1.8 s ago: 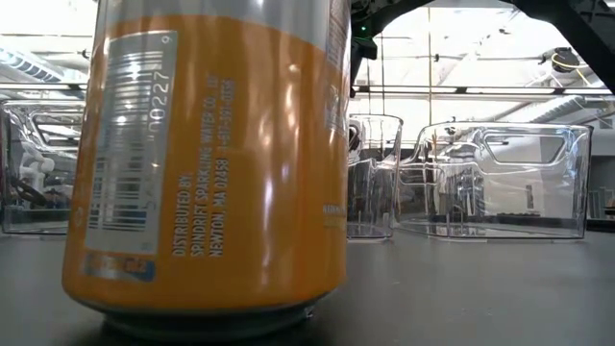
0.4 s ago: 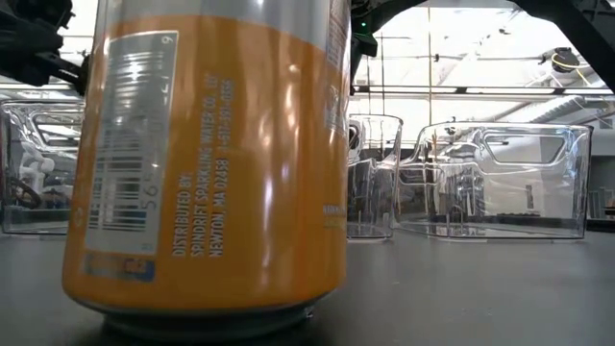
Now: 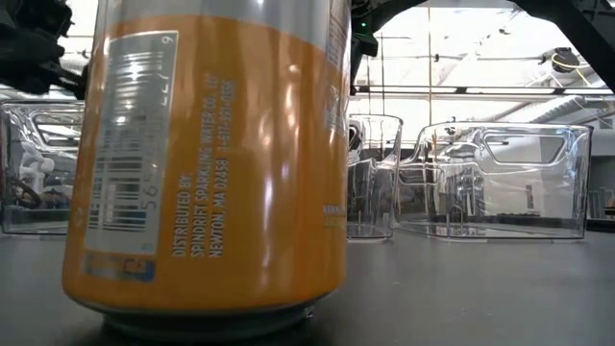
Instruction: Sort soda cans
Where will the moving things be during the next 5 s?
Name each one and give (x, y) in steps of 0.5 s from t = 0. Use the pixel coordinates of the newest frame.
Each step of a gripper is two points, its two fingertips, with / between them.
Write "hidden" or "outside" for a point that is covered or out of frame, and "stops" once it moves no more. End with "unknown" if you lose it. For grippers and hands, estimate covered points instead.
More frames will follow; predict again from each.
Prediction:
robot's left gripper: (127, 80)/(56, 48) (137, 71)/(70, 38) (150, 88)/(101, 58) (163, 110)/(136, 90) (163, 109)/(136, 88) (161, 108)/(129, 84) (161, 107)/(129, 83) (161, 106)/(129, 81) (153, 99)/(136, 87) (144, 95)/(144, 94) (147, 97)/(143, 94)
robot's right gripper: (288, 163)/(310, 174) (290, 165)/(313, 175) (290, 165)/(313, 175) (290, 164)/(313, 175) (289, 163)/(313, 175) (288, 163)/(314, 176) (291, 157)/(319, 172) (295, 157)/(324, 172) (294, 122)/(322, 143) (296, 93)/(321, 121) (306, 41)/(331, 89)

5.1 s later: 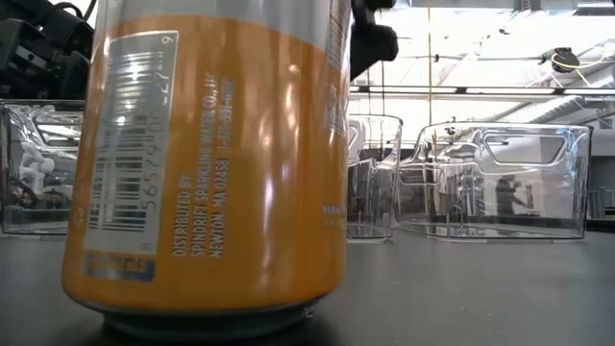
orange and silver soda can: (212, 146) (212, 146) (212, 146) (212, 146) (212, 146) (229, 139) (245, 133) (248, 134) (246, 134) (236, 34) (237, 4)
robot's right gripper: (310, 25)/(335, 77) outside/(379, 14) outside outside outside outside/(273, 70) outside/(272, 85) outside/(264, 74) outside/(261, 70) outside outside

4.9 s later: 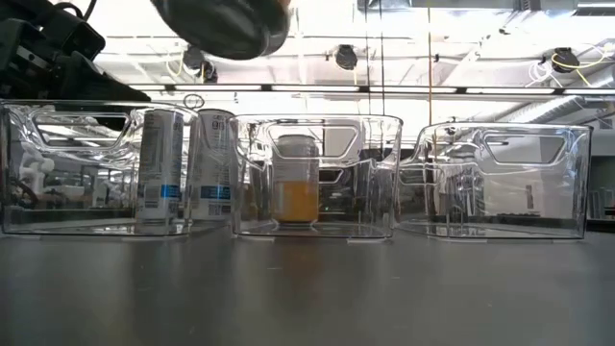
orange and silver soda can: (228, 2) (272, 12) (326, 75) (352, 137) (349, 170) (347, 173) (347, 181) stops
robot's right gripper: outside outside (311, 35)/(342, 52) (330, 117)/(359, 119) (327, 148)/(357, 148) (323, 148)/(357, 149) (323, 148)/(357, 148) (323, 147)/(355, 146) (323, 101)/(355, 104) (395, 38)/(421, 49) outside

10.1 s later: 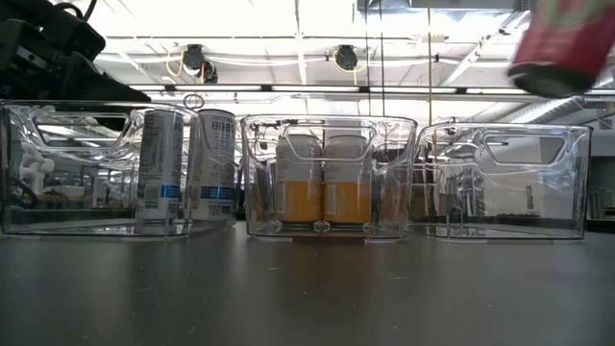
red and silver soda can: (571, 24) (456, 79) (425, 138) (413, 175) (415, 184) (413, 184) stops
robot's right gripper: outside/(596, 4) (443, 57)/(458, 68) (418, 125)/(431, 127) (401, 155)/(412, 156) (404, 170)/(416, 171) (401, 169)/(418, 172) (399, 159)/(414, 165) (401, 125)/(417, 134) (429, 37)/(453, 56) outside outside

